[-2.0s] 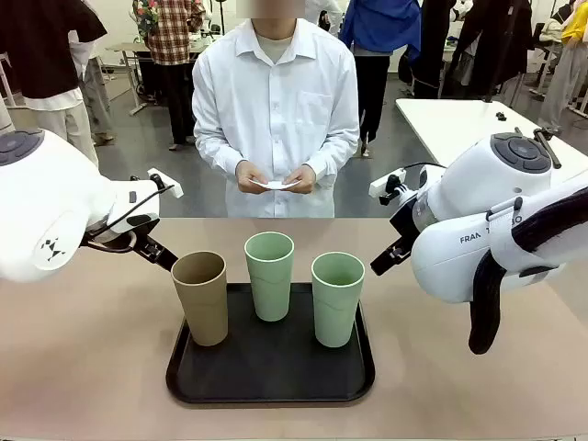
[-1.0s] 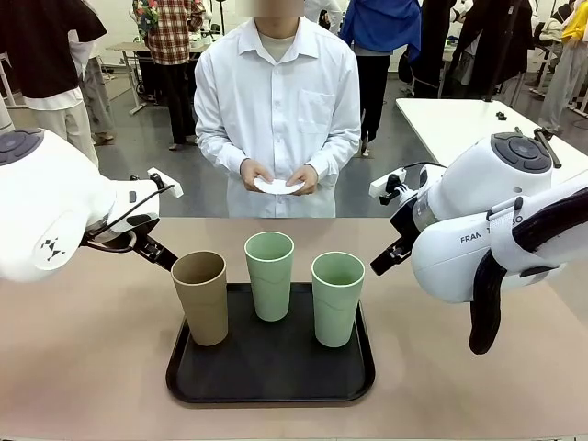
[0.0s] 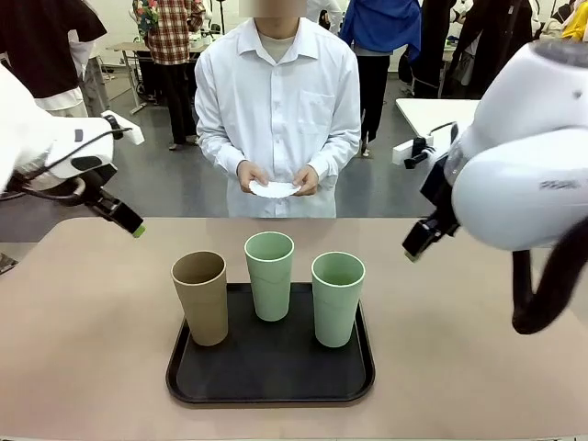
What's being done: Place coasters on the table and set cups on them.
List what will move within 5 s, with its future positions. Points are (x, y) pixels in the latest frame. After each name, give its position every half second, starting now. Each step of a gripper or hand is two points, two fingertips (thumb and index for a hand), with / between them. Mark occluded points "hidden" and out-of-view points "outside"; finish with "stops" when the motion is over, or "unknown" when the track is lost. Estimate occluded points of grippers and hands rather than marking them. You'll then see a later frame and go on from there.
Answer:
white paper coaster: (277, 189) (276, 190) (274, 189) (274, 188) (276, 185) (278, 184) (281, 184) (281, 219) (279, 242) (278, 248) (278, 248)
white paper coaster: (273, 189) (272, 190) (270, 189) (270, 188) (272, 185) (271, 185) (270, 185) (271, 176) (270, 173) (267, 177) (261, 183)
hand on the left: (266, 185)/(264, 192) (266, 186)/(263, 193) (265, 186)/(262, 193) (264, 184)/(262, 191) (266, 181)/(263, 189) (265, 181)/(263, 188) (264, 182)/(263, 188) (264, 173)/(268, 180) (263, 171)/(268, 178) (260, 175)/(266, 183) (254, 181)/(256, 188)
hand on the right: (295, 184)/(291, 193) (299, 186)/(292, 194) (294, 186)/(290, 193) (292, 184)/(290, 191) (293, 182)/(291, 189) (297, 180)/(293, 187) (301, 179)/(296, 186) (293, 215)/(296, 221) (287, 229)/(294, 241) (295, 194)/(289, 203) (267, 181)/(270, 188)
robot's left gripper: (141, 233)/(107, 212) (119, 255)/(84, 237) (122, 245)/(88, 235) (49, 179)/(52, 213) (30, 207)/(27, 249) (44, 218)/(41, 260) stops
robot's right gripper: (444, 233)/(409, 255) (466, 264)/(427, 287) (462, 263)/(422, 269) (528, 242)/(516, 199) (554, 277)/(556, 239) (547, 294)/(555, 260) stops

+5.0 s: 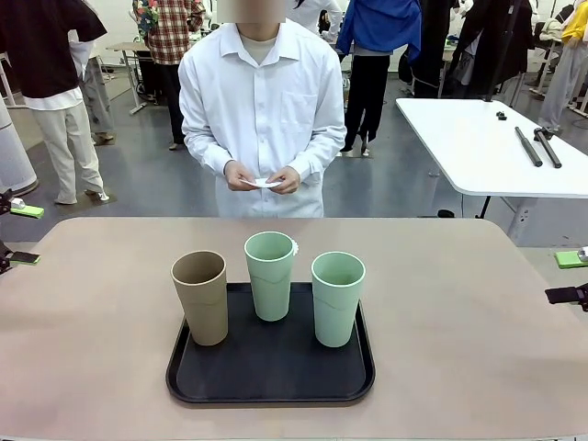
white paper coaster: (261, 183) (257, 184) (264, 182) (271, 181) (277, 182) stops
hand on the left: (254, 181)/(256, 188) (251, 183)/(254, 189) (258, 180)/(260, 187) (265, 180)/(266, 186) (271, 181)/(270, 187) stops
hand on the right: (267, 181)/(270, 188) (264, 182)/(266, 189) (272, 179)/(274, 187) (279, 178)/(281, 186) (285, 178)/(288, 186) stops
robot's left gripper: (42, 218)/(39, 260) (42, 218)/(39, 260) (42, 218)/(39, 260) (42, 218)/(38, 260) (20, 169)/(4, 186) (88, 195)/(72, 179) (109, 248)/(105, 226) (111, 270)/(111, 245) (118, 261)/(126, 238) (109, 255)/(138, 226) (126, 294)/(154, 263)

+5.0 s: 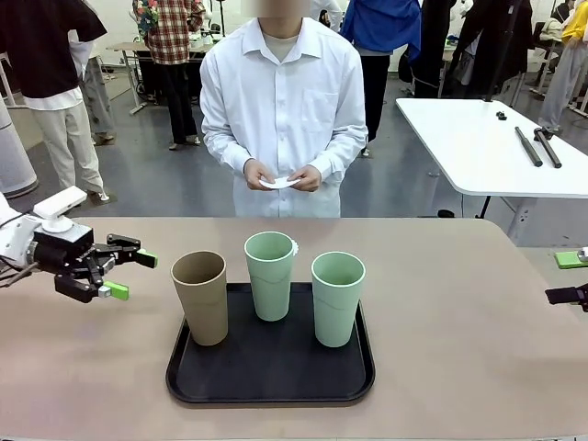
brown cup: (200, 298) (200, 298) (200, 298) (200, 298) (200, 298) (200, 298) (200, 298) (200, 298) (200, 298) (202, 297) (200, 285)
robot's left gripper: (126, 294)/(154, 263) (139, 302)/(164, 274) (137, 301)/(163, 273) (148, 313)/(174, 284) (165, 306)/(188, 277) (175, 313)/(199, 283) (181, 317)/(205, 288) (187, 323)/(212, 293) (197, 328)/(222, 299) (215, 328)/(229, 311) (208, 330)/(230, 304)

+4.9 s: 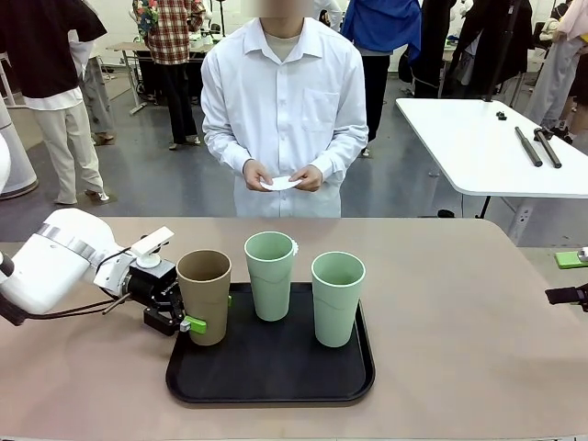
brown cup: (204, 297) (187, 237) (170, 173) (171, 174) (190, 175) (230, 174) (267, 182) (279, 188) stops
robot's left gripper: (221, 322)/(226, 316) (201, 277)/(217, 252) (188, 206)/(203, 185) (189, 207)/(204, 186) (197, 203)/(211, 185) (238, 200)/(250, 185) (280, 205)/(290, 189) (289, 210)/(297, 194) stops

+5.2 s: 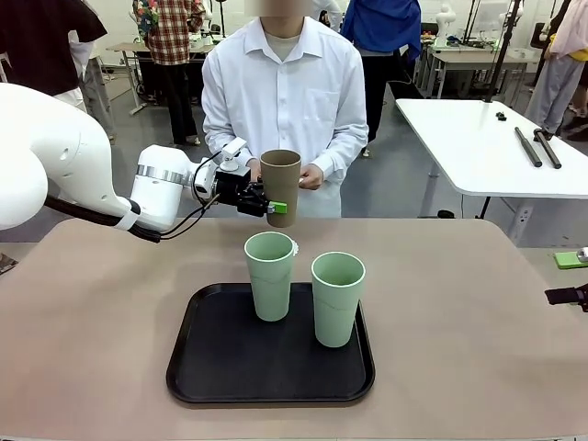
brown cup: (280, 188) (281, 191) (282, 203) (282, 210) (279, 213) (278, 215) (279, 218) stops
robot's left gripper: (289, 210)/(297, 195) (289, 211)/(297, 196) (291, 226)/(299, 210) (292, 231)/(300, 215) (287, 235)/(295, 219) (286, 235)/(294, 220) stops

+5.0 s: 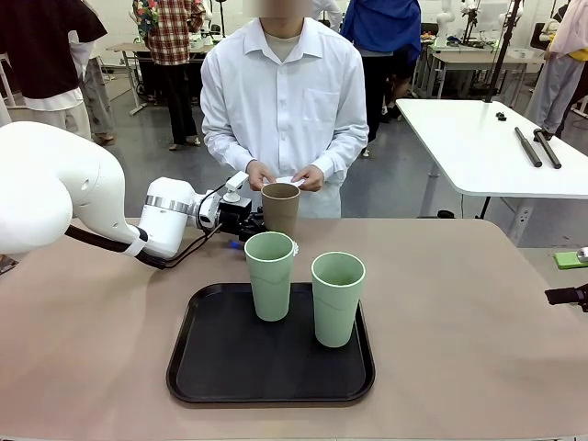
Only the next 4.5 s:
robot's left gripper: (286, 240)/(294, 225) (284, 241)/(293, 224) (283, 240)/(291, 223) (278, 240)/(288, 223) (276, 243)/(287, 227) (271, 247)/(283, 232) (265, 247)/(277, 232) (257, 249)/(268, 234) (217, 235)/(229, 223) (202, 198)/(195, 193)

